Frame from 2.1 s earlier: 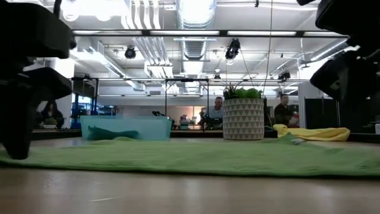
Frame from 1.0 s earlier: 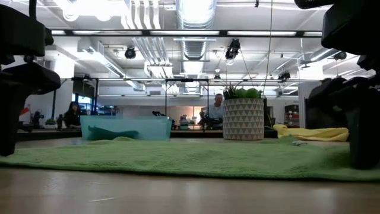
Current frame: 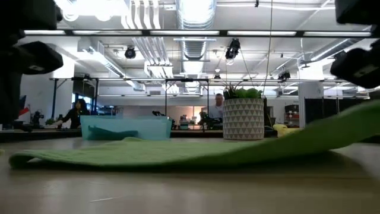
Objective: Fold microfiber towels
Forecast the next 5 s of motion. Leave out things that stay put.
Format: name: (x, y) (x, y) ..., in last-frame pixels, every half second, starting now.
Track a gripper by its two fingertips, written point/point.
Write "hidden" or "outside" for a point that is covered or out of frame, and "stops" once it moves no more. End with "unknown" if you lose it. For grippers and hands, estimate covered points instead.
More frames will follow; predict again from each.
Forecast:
green microfiber towel: (208, 149) (213, 148) (214, 147) (223, 138) (222, 114) (221, 112) (226, 123) (232, 133) (236, 137) (241, 140) (243, 143)
robot's left gripper: (8, 116)/(8, 116) (44, 120)/(39, 120) (45, 162)/outside (22, 192)/(19, 194) (13, 102)/(13, 102) (50, 95)/(50, 95) (106, 101)/(106, 101) (128, 107)/(128, 107) (137, 123)/(137, 123) (147, 129)/(147, 129) (152, 120)/(152, 121)
robot's right gripper: outside outside outside outside outside outside (367, 96)/(367, 96) (332, 110)/(332, 110) (339, 125)/(339, 125) (338, 132)/(338, 132) (314, 107)/(316, 109)

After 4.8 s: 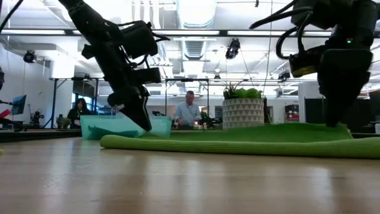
green microfiber towel: (243, 143) (241, 144) (239, 145) (237, 147) (227, 147) (227, 147) (227, 147) (227, 147) (227, 147) (156, 147) (141, 147)
robot's left gripper: (150, 128)/(149, 129) (148, 118)/(147, 117) (129, 127)/(123, 126) (120, 150)/(113, 151) (115, 116)/(106, 98) (124, 109)/(110, 98) (131, 113)/(121, 113) (218, 105)/(218, 105) (287, 127)/(287, 127) (211, 142)/(211, 142) (156, 122)/(156, 122)
robot's right gripper: (328, 126)/(328, 127) (294, 70)/(295, 79) (321, 96)/(319, 104) (330, 126)/(330, 131) (321, 137)/(322, 139) (330, 114)/(325, 116) (345, 123)/(330, 127) (378, 83)/(369, 99) outside outside (335, 50)/(333, 60)

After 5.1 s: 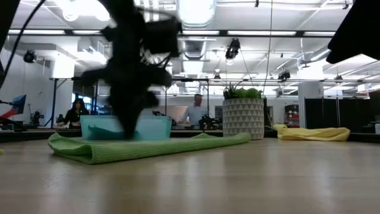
green microfiber towel: (141, 147) (138, 160) (138, 160) (138, 160) (136, 161) (136, 153) (143, 131) (152, 117) (162, 109) (172, 101) (184, 99)
robot's left gripper: (128, 137)/(128, 137) (165, 114)/(165, 114) (124, 74)/(124, 74) (39, 96)/(26, 95) (57, 169)/outside outside (77, 115)/(77, 115) (106, 40)/(106, 40) (121, 18)/(121, 18) (137, 24)/(137, 24) outside
robot's right gripper: (330, 51)/(328, 61) (333, 52)/(329, 61) outside/(304, 14) (288, 6)/(288, 25) outside/(289, 13) outside/(290, 3) outside/(269, 16) (214, 91)/(216, 95) (220, 148)/(220, 148) (229, 61)/(229, 61) (243, 29)/(243, 43)

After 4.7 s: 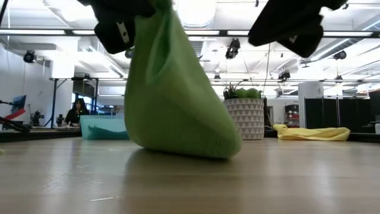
green microfiber towel: (176, 98) (190, 100) (202, 103) (204, 104) (205, 105) (206, 100) (205, 100) (205, 100) (208, 97) (211, 81) (190, 77)
robot's left gripper: (154, 15)/(154, 15) (193, 11)/(193, 11) (202, 29)/(202, 29) (209, 36)/(209, 36) (210, 35)/(210, 35) (213, 27)/(213, 27) (212, 26)/(212, 26) (212, 25)/(212, 25) (210, 30)/(210, 30) (179, 12)/(179, 12) (137, 6)/(137, 6)
robot's right gripper: (250, 43)/(250, 44) (235, 20)/(239, 43) (244, 6)/(246, 42) (235, 38)/(243, 54) outside/(229, 25) (246, 42)/(254, 79) (221, 51)/(212, 79) (228, 59)/(222, 78) (236, 52)/(236, 52) (252, 17)/(252, 17) (291, 22)/(291, 22)

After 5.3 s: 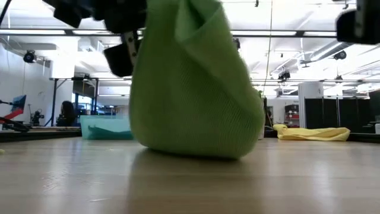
green microfiber towel: (193, 86) (199, 128) (194, 121) (194, 119) (194, 113) (202, 97) (211, 82) (210, 107) (207, 122) (207, 124) (208, 125)
robot's left gripper: outside (175, 91)/(175, 91) (182, 62)/(182, 62) (183, 56)/(183, 56) (183, 50)/(183, 50) (160, 24)/(160, 24) outside (140, 61)/(140, 61) (148, 91)/(148, 91) (143, 108)/(143, 108) (155, 93)/(155, 92)
robot's right gripper: outside (284, 11)/(283, 23) (238, 73)/(246, 91) (255, 90)/(258, 98) (246, 104)/(244, 111) (250, 65)/(250, 65) outside (246, 63)/(246, 63) (231, 88)/(231, 88) (225, 100)/(225, 100) (220, 91)/(220, 91)

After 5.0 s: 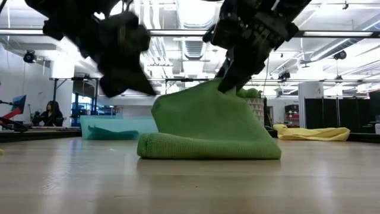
green microfiber towel: (208, 125) (206, 114) (204, 104) (205, 107) (206, 109) (206, 112) (208, 115) (209, 117) stops
robot's left gripper: (155, 93)/(155, 92) (191, 49)/(191, 40) (210, 61)/(205, 32) (190, 79)/(186, 54) (183, 77)/(179, 50) (185, 68)/(181, 40) (192, 71)/(193, 48) (199, 71)/(204, 48) (201, 89)/(210, 69) (200, 98)/(208, 91) (205, 85)/(206, 83)
robot's right gripper: (220, 91)/(220, 91) (218, 64)/(218, 64) (220, 52)/(220, 52) (224, 56)/(224, 56) (223, 64)/(223, 64) (221, 68)/(221, 68) (224, 72)/(224, 72) (228, 78)/(228, 78) (226, 77)/(226, 77) (226, 79)/(226, 79) (228, 80)/(228, 80)

